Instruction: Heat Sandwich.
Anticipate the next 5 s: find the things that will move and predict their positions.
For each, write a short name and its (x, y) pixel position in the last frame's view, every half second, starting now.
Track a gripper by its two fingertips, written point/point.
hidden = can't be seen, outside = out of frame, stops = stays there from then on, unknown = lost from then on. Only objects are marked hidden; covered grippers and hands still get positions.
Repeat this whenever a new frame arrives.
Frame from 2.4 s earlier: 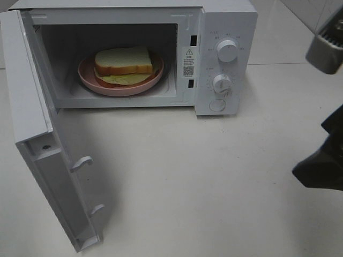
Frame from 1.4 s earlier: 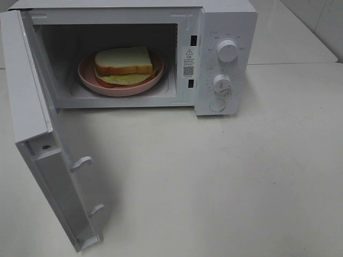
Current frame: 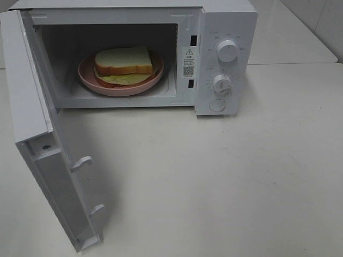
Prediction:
white microwave door: (46, 122) (46, 122) (46, 122) (46, 122) (46, 122) (46, 122) (46, 122) (46, 122) (50, 119) (72, 104) (94, 90)

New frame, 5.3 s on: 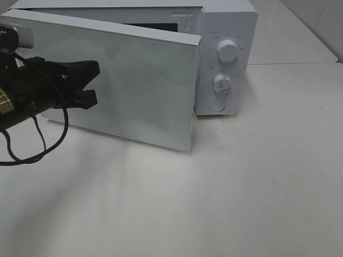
white microwave door: (108, 81) (111, 70) (111, 67) (111, 66) stops
left gripper: (97, 64)/(99, 71) (135, 58)/(137, 65) (159, 47)/(161, 54) (171, 43)/(173, 50) (177, 42)/(179, 49) (183, 40)/(185, 48) (171, 51)/(173, 58) (138, 71)/(163, 85) (93, 95)/(137, 123) (31, 119)/(76, 163) outside

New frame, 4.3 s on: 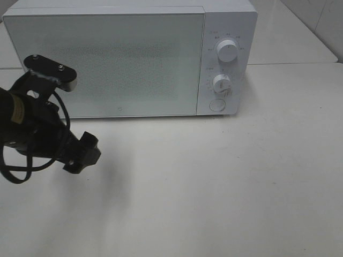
left gripper: (57, 111)/(100, 154) (5, 126)/(53, 171) outside outside outside outside outside outside outside outside outside

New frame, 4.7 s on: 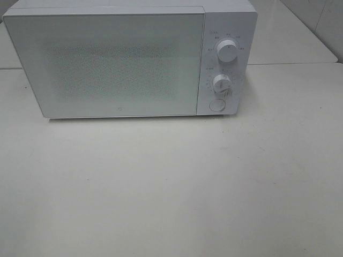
right gripper: outside outside outside outside outside outside outside (296, 78)/(322, 75) (269, 80)/(299, 78) (241, 81)/(277, 81) (222, 82)/(258, 82)

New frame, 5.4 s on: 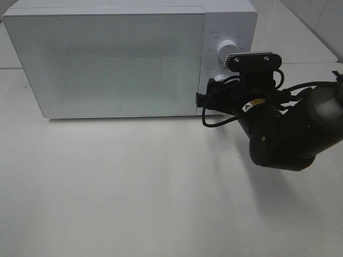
right gripper: (211, 82)/(244, 82) (206, 85)/(239, 85) (210, 84)/(235, 84) (213, 84)/(231, 84) (213, 83)/(231, 84) (214, 82)/(231, 85) (216, 78)/(228, 90) (220, 75)/(224, 92) (223, 75)/(221, 92) (223, 75)/(221, 92) (224, 71)/(220, 97)

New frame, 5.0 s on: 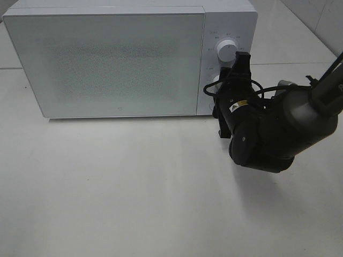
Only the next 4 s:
right gripper: (224, 71)/(220, 97) (220, 65)/(214, 115) (212, 74)/(211, 120) (207, 99)/(215, 129) (207, 127)/(223, 137) (207, 156)/(232, 145) outside outside outside

